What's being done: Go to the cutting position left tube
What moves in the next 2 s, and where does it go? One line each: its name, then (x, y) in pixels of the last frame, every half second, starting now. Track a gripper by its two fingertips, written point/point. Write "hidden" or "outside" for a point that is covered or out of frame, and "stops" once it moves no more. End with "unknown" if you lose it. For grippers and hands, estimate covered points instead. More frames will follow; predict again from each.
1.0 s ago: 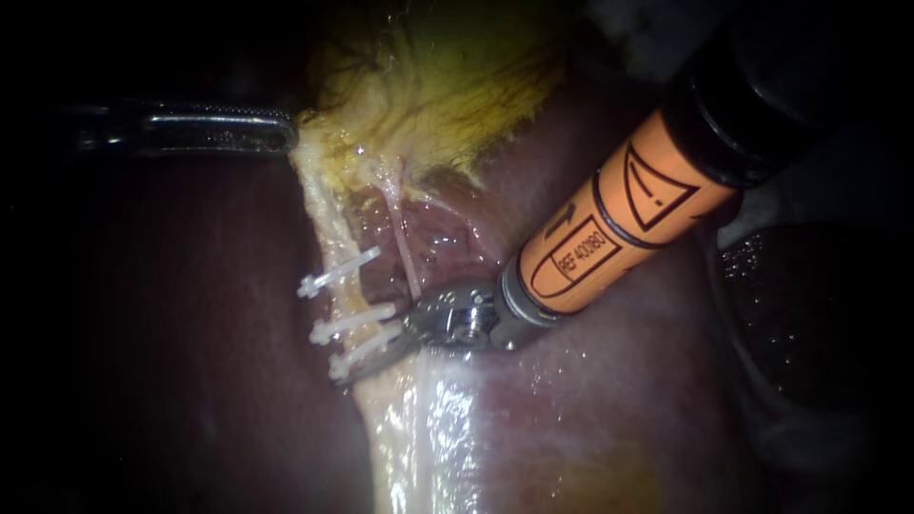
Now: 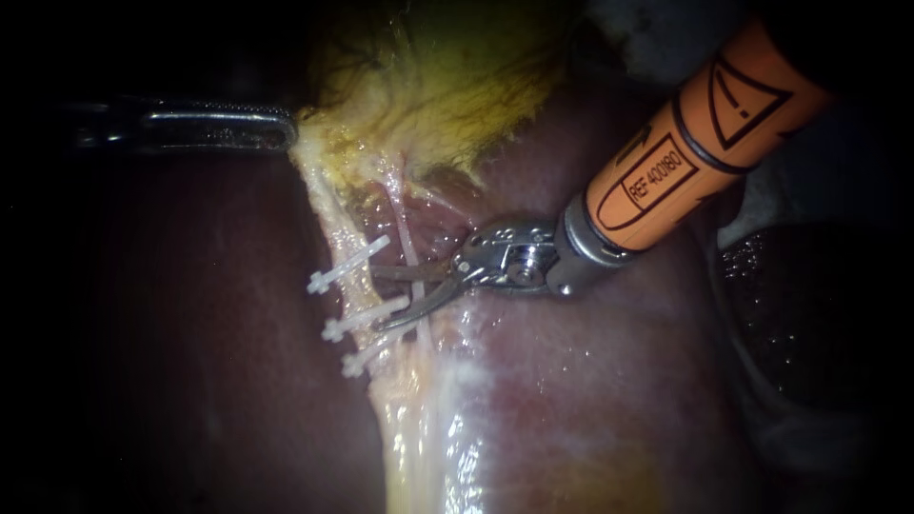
pale tube with three white clips: (354, 276) (352, 276) (348, 278) (335, 282) (333, 277)
right gripper: (376, 330)/(361, 271) (346, 329)/(326, 280) (316, 333)/(288, 290) (287, 347)/(256, 304) (283, 337)/(247, 296)

